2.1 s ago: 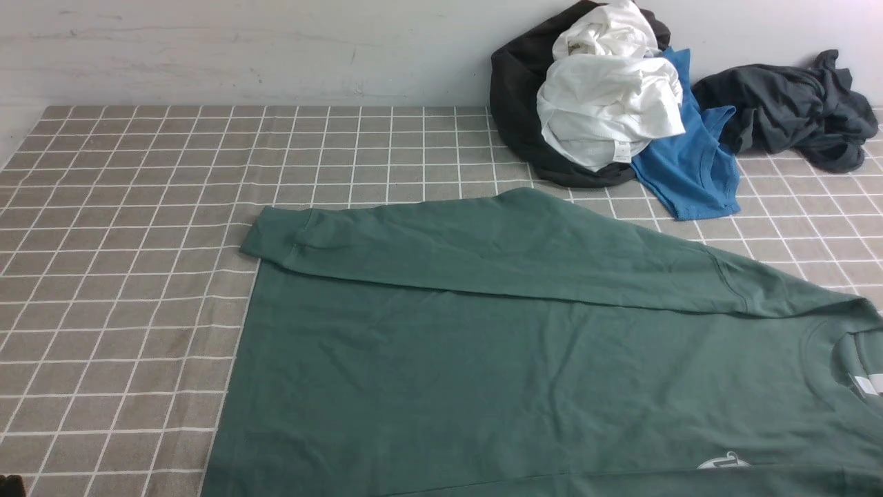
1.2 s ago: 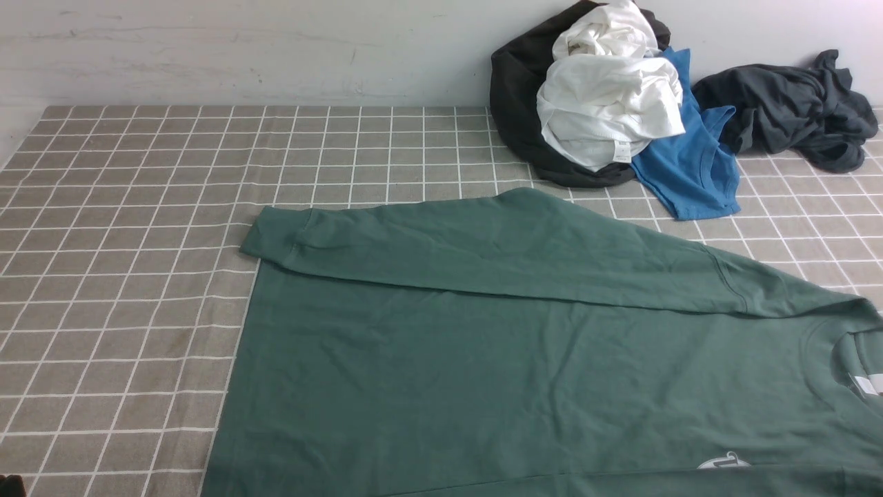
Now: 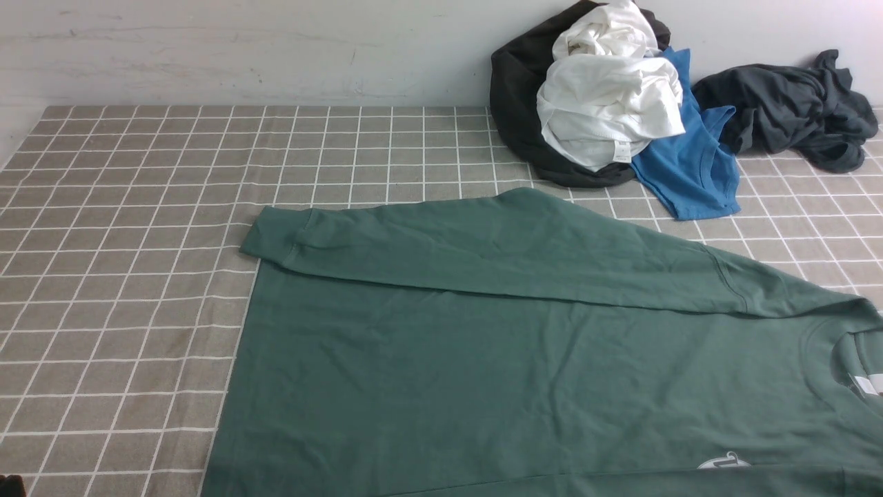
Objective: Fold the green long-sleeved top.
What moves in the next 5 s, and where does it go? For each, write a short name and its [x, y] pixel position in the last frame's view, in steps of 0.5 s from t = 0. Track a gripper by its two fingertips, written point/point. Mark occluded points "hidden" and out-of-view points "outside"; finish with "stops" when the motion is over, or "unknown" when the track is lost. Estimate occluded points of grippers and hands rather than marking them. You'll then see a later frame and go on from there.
robot's left gripper: [12, 494]/[12, 494] [12, 494]/[12, 494] [45, 473]/[45, 473] [66, 453]/[66, 453] [36, 443]/[38, 443] outside outside outside [275, 392]/[277, 395] [283, 340]/[288, 346] [237, 236]/[288, 255]
robot's right gripper: outside outside outside outside outside outside [818, 481]/[818, 481] [816, 479]/[816, 479] [821, 475]/[821, 475] [826, 473]/[826, 473] [850, 382]/[850, 382]

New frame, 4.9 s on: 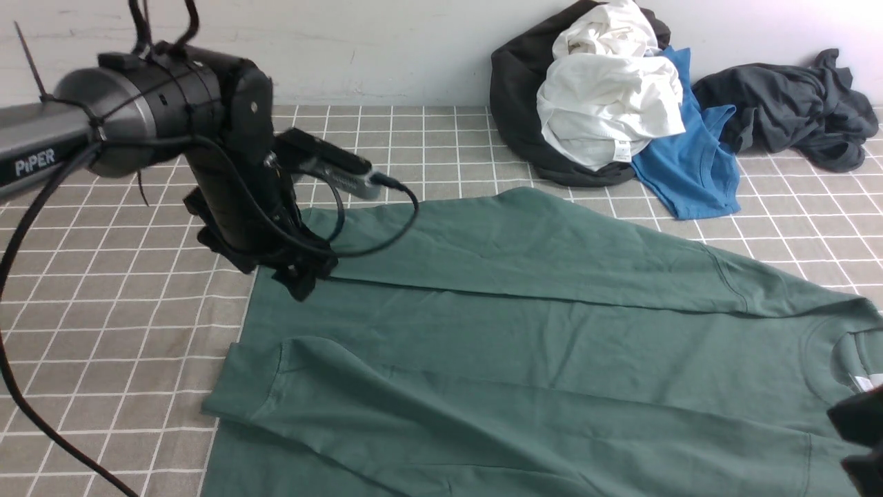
robot's left gripper: [260, 272]/[303, 296] [228, 226]/[275, 233] [261, 242]/[281, 244] [245, 212]/[249, 212] [222, 387]/[227, 387] [186, 481]/[215, 486] outside outside outside outside outside
robot's right gripper: [845, 429]/[845, 429] [809, 383]/[809, 383] [797, 386]/[797, 386] [798, 389]/[798, 389] [873, 415]/[873, 415] [878, 439]/[878, 439] [835, 468]/[835, 468] stops

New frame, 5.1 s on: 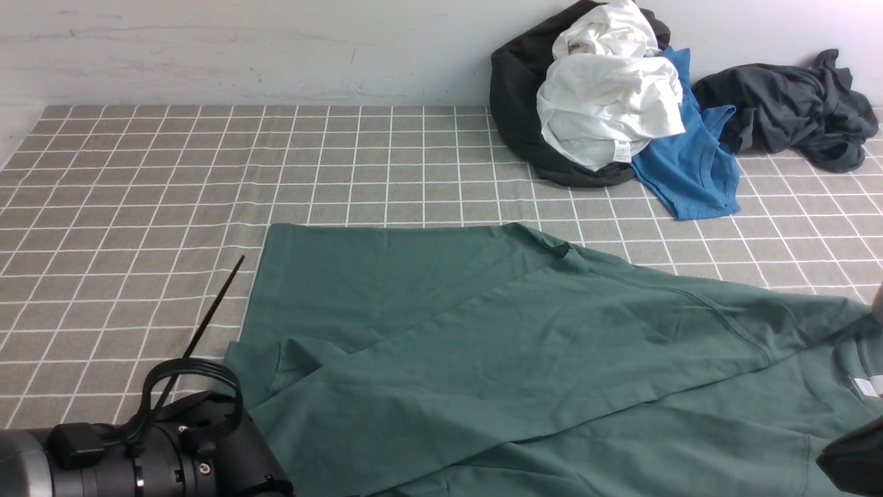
green long-sleeved top: [534, 378] [534, 378] [534, 378] [534, 378] [528, 361] [519, 332] [510, 303] [506, 295] [506, 301] [506, 301] [502, 294]
robot's left gripper: outside outside outside outside outside [218, 312]/[219, 315] [239, 184]/[240, 186] [271, 207]/[275, 212] [245, 183]/[278, 205] [271, 222]/[272, 222] [277, 222]/[277, 222]
robot's right gripper: [838, 467]/[839, 466] outside outside outside outside [753, 332]/[753, 330] [692, 225]/[693, 223] [668, 208]/[674, 200] [578, 215]/[599, 203] [518, 249]/[526, 245] [584, 173]/[593, 169]

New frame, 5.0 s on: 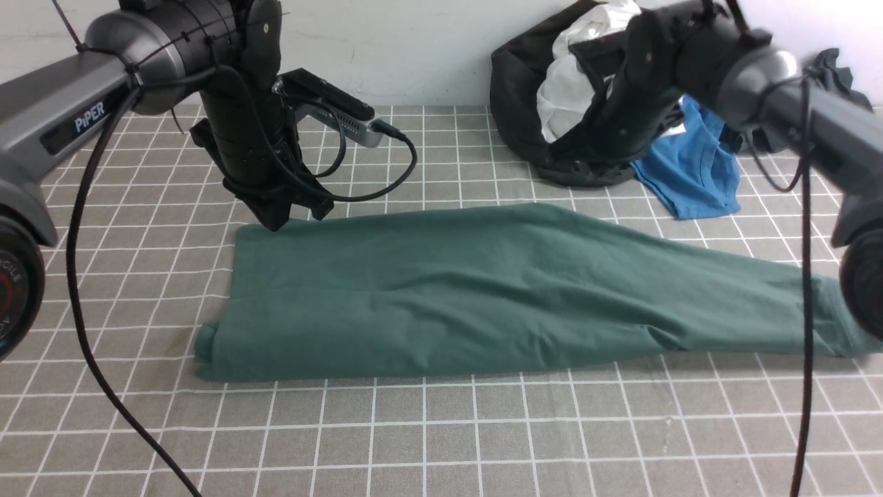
green long-sleeved top: [502, 294] [502, 294] [501, 295] [493, 294] [490, 294] [497, 293] [604, 271] [518, 289] [499, 295] stops
robot's left gripper: [277, 222]/[277, 222] [249, 298]/[249, 298] [267, 380]/[267, 380] [235, 371]/[235, 371] [230, 369]/[230, 369] [224, 361]/[224, 361] [174, 248]/[174, 248] [109, 196]/[109, 196] [124, 199]/[124, 199] [136, 201]/[136, 201] [142, 206]/[142, 206]
robot's right gripper: [584, 173]/[593, 169] [739, 145]/[751, 142] [861, 319]/[879, 320] [823, 336]/outside [799, 331]/[849, 344] [856, 317]/[865, 318] [882, 91]/outside [469, 183]/[476, 179] [382, 252]/[402, 243] [403, 228]/[447, 202] [371, 292]/[413, 268]

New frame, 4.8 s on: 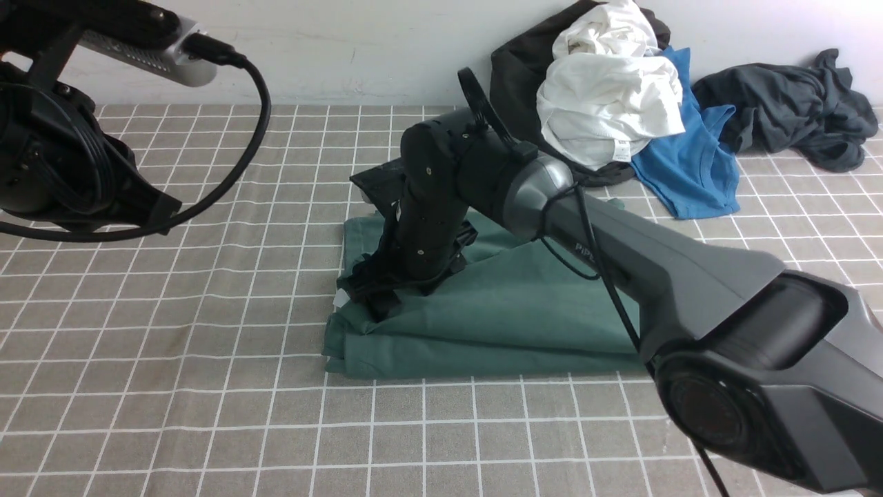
robot's left gripper: [142, 206]/[142, 206] [101, 194]/[102, 194] outside outside outside outside outside outside outside outside outside
robot's right gripper: [373, 317]/[415, 295] [382, 171]/[424, 146] [584, 181]/[589, 176] [808, 276]/[809, 276] [834, 326]/[834, 325] [817, 371]/[818, 370] outside outside stops

